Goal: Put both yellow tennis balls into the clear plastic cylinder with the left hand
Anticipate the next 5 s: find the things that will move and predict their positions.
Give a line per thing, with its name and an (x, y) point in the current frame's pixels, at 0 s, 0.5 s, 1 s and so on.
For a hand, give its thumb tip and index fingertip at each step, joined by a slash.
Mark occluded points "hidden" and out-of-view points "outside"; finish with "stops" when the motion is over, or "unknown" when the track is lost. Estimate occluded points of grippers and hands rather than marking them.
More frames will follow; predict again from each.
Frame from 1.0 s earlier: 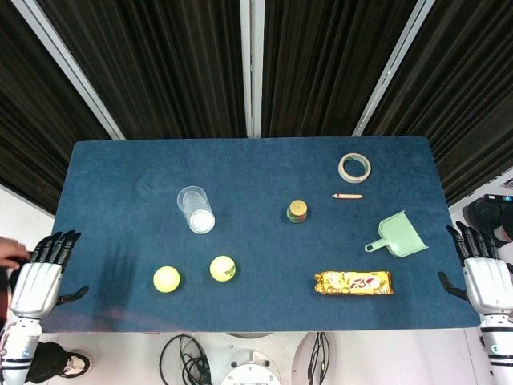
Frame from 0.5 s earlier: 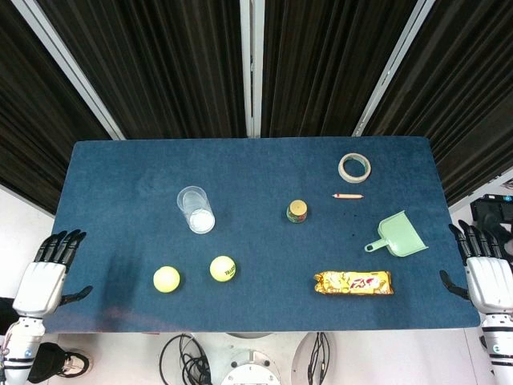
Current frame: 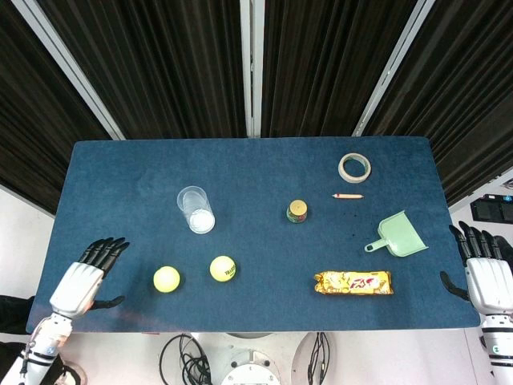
yellow tennis ball: (166, 279) (166, 279) (166, 279) (168, 277) (163, 239) (183, 207) (190, 202) (193, 204) (199, 216) stops
left robot hand: (123, 298)/(129, 243) (158, 310)/(172, 258) (167, 303)/(179, 259) (171, 293)/(178, 264) (171, 253)/(172, 225) (189, 223)/(192, 193) (194, 218)/(200, 183) (200, 230)/(212, 189) (218, 266)/(238, 231) (220, 285)/(247, 249) (218, 285)/(241, 253)

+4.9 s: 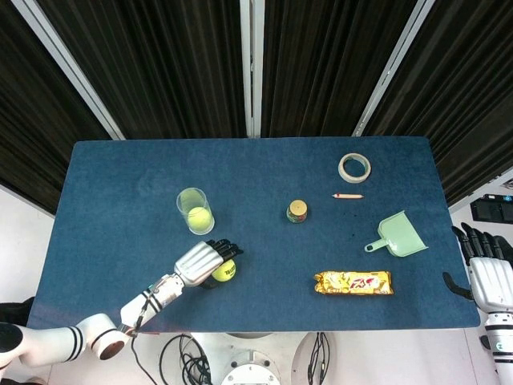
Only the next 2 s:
yellow tennis ball with black lettering: (223, 269) (225, 271) (219, 232) (176, 197) (188, 195)
left robot hand: (217, 286)/(243, 252) (220, 283)/(236, 259) (216, 247)/(228, 217) (178, 212)/(182, 184) (179, 210)/(188, 169)

